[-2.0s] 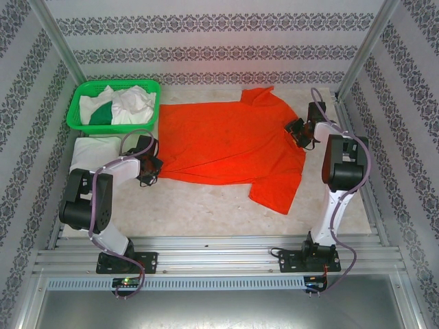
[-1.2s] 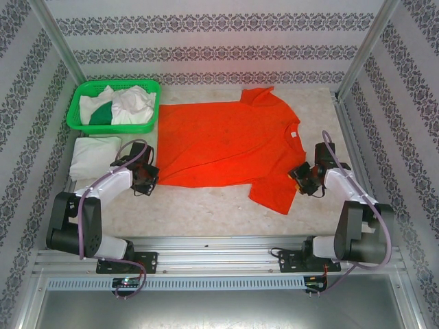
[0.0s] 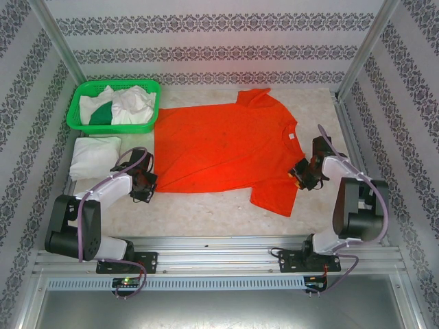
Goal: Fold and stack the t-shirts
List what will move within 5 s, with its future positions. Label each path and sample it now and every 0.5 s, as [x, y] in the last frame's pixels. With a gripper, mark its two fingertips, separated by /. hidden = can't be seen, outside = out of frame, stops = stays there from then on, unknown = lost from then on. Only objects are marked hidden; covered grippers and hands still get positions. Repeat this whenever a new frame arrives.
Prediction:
orange t-shirt: [230, 150] [230, 150] [230, 150] [230, 150] [231, 151] [236, 153] [235, 144] [236, 141] stops
robot's left gripper: [152, 190]/[152, 190] [153, 190]/[153, 190] [152, 190]/[153, 190] [153, 190]/[153, 190] [153, 189]/[153, 189] [152, 179]/[152, 179] [153, 166]/[153, 166] [158, 159]/[158, 159] [155, 155]/[155, 155] [157, 143]/[157, 143] [157, 147]/[157, 147]
robot's right gripper: [291, 176]/[295, 183] [289, 184]/[294, 192] [287, 186]/[294, 192] [289, 186]/[295, 192] [292, 192]/[292, 192] [300, 193]/[300, 193] [302, 173]/[302, 173] [298, 158]/[299, 158] [297, 150]/[297, 150] stops

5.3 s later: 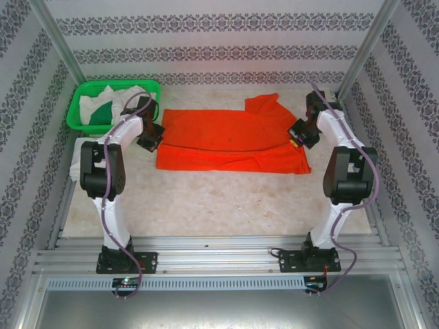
orange t-shirt: [235, 138] [235, 138] [235, 137] [235, 137] [235, 137] [232, 139] [232, 148] [233, 153] [233, 153] [233, 153] [238, 165]
robot's left gripper: [158, 145]/[158, 145] [159, 146]/[159, 145] [160, 142]/[160, 142] [157, 145]/[164, 136] [172, 154]/[183, 141] [164, 156]/[175, 143] [164, 173]/[175, 161] [164, 171]/[177, 159] [166, 173]/[179, 160] [171, 151]/[184, 140] [171, 165]/[186, 155]
robot's right gripper: [294, 144]/[294, 144] [293, 141]/[293, 141] [292, 142]/[292, 142] [286, 133]/[295, 143] [287, 148]/[295, 157] [294, 160]/[301, 169] [297, 170]/[304, 179] [301, 162]/[309, 172] [294, 170]/[300, 176] [286, 141]/[293, 147] [292, 162]/[298, 168]

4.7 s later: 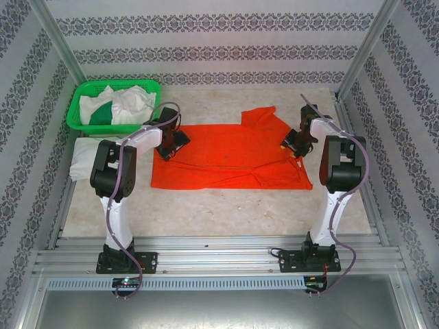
orange t-shirt: [233, 153] [241, 173] [242, 174] [242, 174] [242, 174] [242, 174] [242, 174] [243, 173] [247, 173] [250, 173] [250, 173]
robot's left gripper: [171, 155]/[185, 144] [177, 171]/[192, 162] [172, 147]/[191, 134] [160, 149]/[169, 140] [163, 145]/[169, 138] [163, 142]/[168, 136] [165, 142]/[170, 135] [166, 140]/[173, 133] [173, 139]/[180, 132] [180, 135]/[187, 128] [183, 134]/[190, 128]
robot's right gripper: [284, 148]/[291, 154] [298, 169]/[304, 176] [301, 138]/[309, 146] [294, 139]/[302, 147] [292, 141]/[300, 149] [291, 142]/[299, 149] [289, 139]/[296, 146] [287, 141]/[294, 147] [294, 143]/[301, 149] [302, 147]/[310, 152] [303, 132]/[310, 138]

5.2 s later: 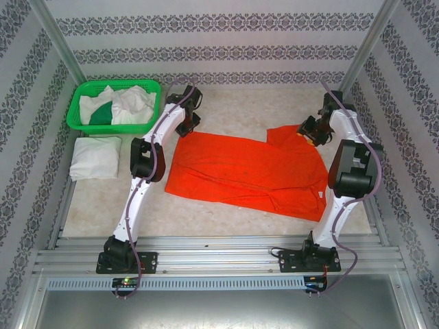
robot's left gripper: [183, 134]/[190, 127] [183, 134]/[186, 132] [182, 136]/[182, 136] [179, 142]/[179, 141] [180, 141]/[180, 141] [181, 142]/[181, 141] [181, 142]/[181, 142] [181, 142]/[181, 142] [181, 136]/[181, 136] [179, 128]/[179, 128] [177, 134]/[177, 133]
robot's right gripper: [300, 135]/[308, 141] [295, 136]/[303, 142] [296, 135]/[304, 141] [300, 130]/[305, 134] [295, 136]/[299, 138] [295, 134]/[302, 139] [293, 131]/[299, 136] [293, 132]/[293, 132] [300, 129]/[300, 129] [303, 138]/[303, 138] [306, 148]/[306, 148]

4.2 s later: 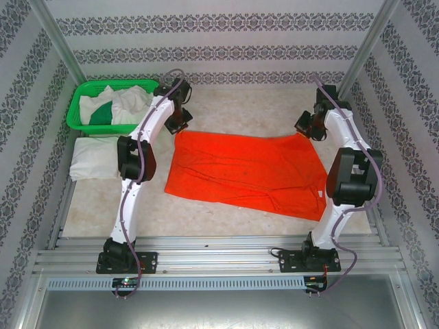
orange t-shirt: [248, 173] [248, 177] [247, 181] [247, 185] [247, 189] stops
robot's left gripper: [180, 131]/[180, 131] [179, 127]/[180, 127] [176, 138]/[176, 138] [175, 148]/[175, 148] [173, 158]/[173, 158] [174, 168]/[174, 168] [174, 173]/[174, 173] [170, 175]/[177, 170] [180, 154]/[201, 142] [188, 165]/[205, 153] [185, 166]/[201, 152]
robot's right gripper: [301, 132]/[301, 132] [304, 140]/[304, 140] [306, 155]/[306, 155] [308, 173]/[308, 173] [308, 189]/[308, 189] [305, 200]/[305, 200] [301, 202]/[301, 202] [294, 202]/[303, 209] [309, 174]/[317, 182] [321, 176]/[323, 178] [326, 172]/[332, 180]

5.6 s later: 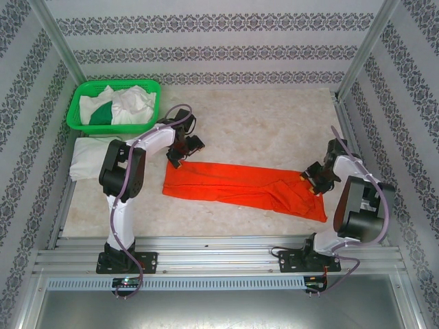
orange t-shirt: [244, 188] [242, 170] [227, 163] [224, 159] [220, 155] [216, 153] [213, 154] stops
robot's left gripper: [181, 164]/[198, 151] [176, 171]/[194, 159] [165, 170]/[186, 159] [174, 170]/[188, 165] [182, 194]/[194, 192] [200, 200]/[212, 200] [191, 198]/[212, 199] [176, 172]/[198, 170] [155, 160]/[175, 152] stops
robot's right gripper: [304, 180]/[310, 188] [293, 143]/[298, 150] [263, 112]/[271, 119] [264, 137]/[268, 141] [254, 130]/[257, 132] [221, 117]/[225, 120] [220, 112]/[230, 118] [232, 123]/[252, 124] [205, 188]/[215, 170] [201, 216]/[203, 198] [199, 214]/[200, 205]

